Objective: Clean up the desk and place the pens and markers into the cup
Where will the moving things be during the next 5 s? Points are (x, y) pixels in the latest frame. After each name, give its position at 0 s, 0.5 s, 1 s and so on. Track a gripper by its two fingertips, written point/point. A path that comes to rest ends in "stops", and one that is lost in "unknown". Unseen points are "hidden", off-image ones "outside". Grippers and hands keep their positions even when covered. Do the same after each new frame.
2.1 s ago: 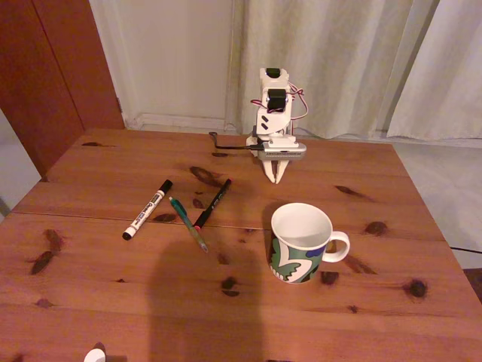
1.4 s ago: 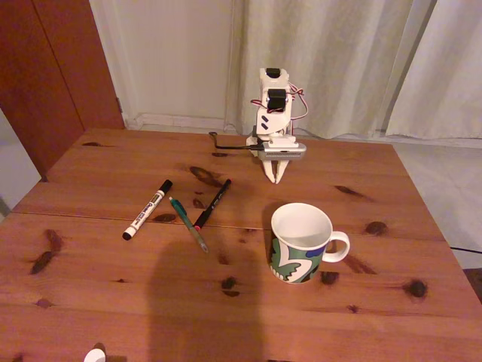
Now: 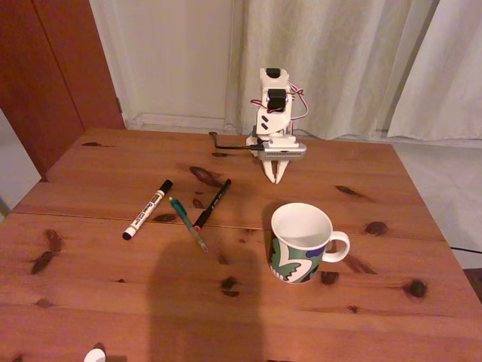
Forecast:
gripper: (274, 183)/(274, 183) (267, 177)/(267, 177) (255, 180)/(255, 180) (229, 189)/(229, 189) (221, 194)/(220, 194) (213, 196)/(213, 196) (207, 194)/(207, 194) (205, 193)/(205, 193) (203, 199)/(203, 199) (202, 199)/(196, 196) (213, 204)/(206, 201)

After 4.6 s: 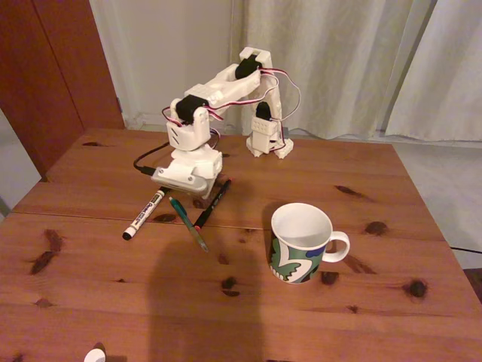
black pen with red cap: (213, 204) (213, 204) (213, 204) (213, 204) (213, 204) (213, 204) (213, 204) (214, 205) (215, 205) (215, 203) (217, 189)
gripper: (204, 200)/(197, 197) (217, 205)/(209, 202) (218, 207)/(205, 203) (218, 210)/(205, 206) (220, 210)/(207, 206) (219, 213)/(206, 209) (217, 217)/(204, 213) (216, 218)/(212, 216) (216, 218)/(212, 216) (213, 217)/(210, 216) (220, 197)/(216, 196)

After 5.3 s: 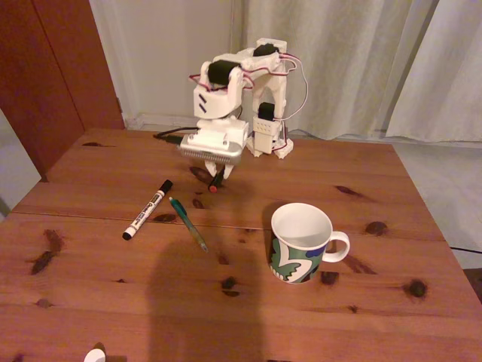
black pen with red cap: (220, 173) (256, 171) (301, 173) (305, 185) (309, 198) (291, 210) (283, 215) (294, 236) (299, 244) stops
gripper: (224, 182)/(220, 181) (261, 177)/(257, 176) (308, 171)/(301, 172) (320, 188)/(313, 189) (315, 194)/(308, 195) (292, 206)/(286, 207) (283, 214)/(277, 214) (283, 214)/(270, 215) (277, 208)/(266, 208) (247, 178)/(247, 178) (201, 181)/(201, 181)

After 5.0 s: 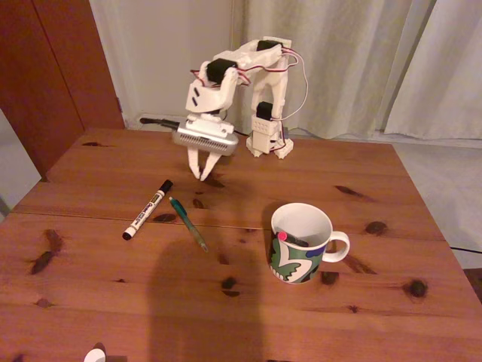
teal translucent pen: (188, 224) (188, 224) (188, 224) (188, 224) (188, 224) (188, 224) (188, 224) (188, 224) (189, 224) (192, 222) (203, 203)
gripper: (201, 181)/(201, 181) (184, 199)/(184, 199) (199, 217)/(199, 217) (192, 223)/(192, 223) (192, 223)/(192, 223) (192, 223)/(189, 223) (193, 224)/(183, 224) (196, 225)/(187, 225) (197, 227)/(188, 227) (194, 229)/(191, 229) (206, 209)/(203, 209)

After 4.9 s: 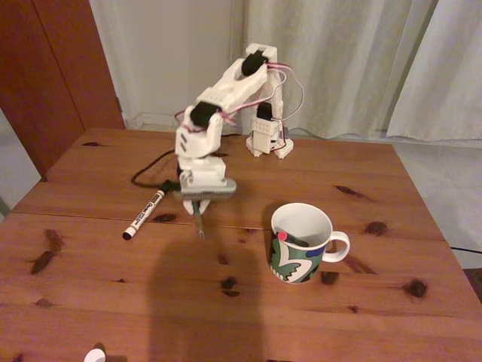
teal translucent pen: (197, 210) (230, 181) (258, 184) (281, 193) (293, 207) (293, 230) (293, 240) stops
gripper: (199, 216)/(196, 215) (231, 187)/(228, 186) (261, 184)/(257, 183) (292, 185)/(287, 185) (300, 207)/(296, 208) (296, 221)/(290, 221) (278, 217)/(271, 217) (214, 186)/(214, 186) (163, 175)/(163, 175) (133, 191)/(133, 191) (156, 201)/(155, 201)

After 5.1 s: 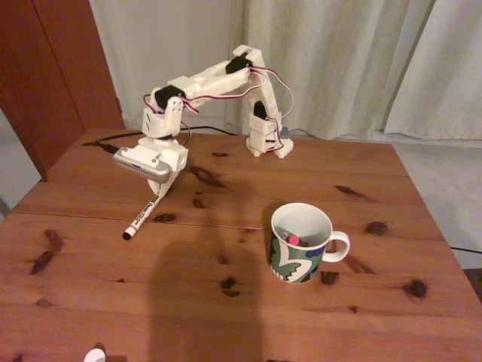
white marker with black cap: (148, 210) (148, 210) (148, 210) (148, 210) (147, 210) (146, 210) (146, 206) (165, 188) (246, 169) (279, 186) (305, 201)
gripper: (159, 198)/(159, 198) (162, 195)/(162, 195) (161, 200)/(159, 199) (159, 199)/(153, 196) (155, 205)/(149, 201) (156, 206)/(150, 202) (156, 205)/(154, 203) (166, 189)/(163, 187) (266, 179)/(260, 179) (308, 201)/(301, 201) (312, 210)/(306, 210)

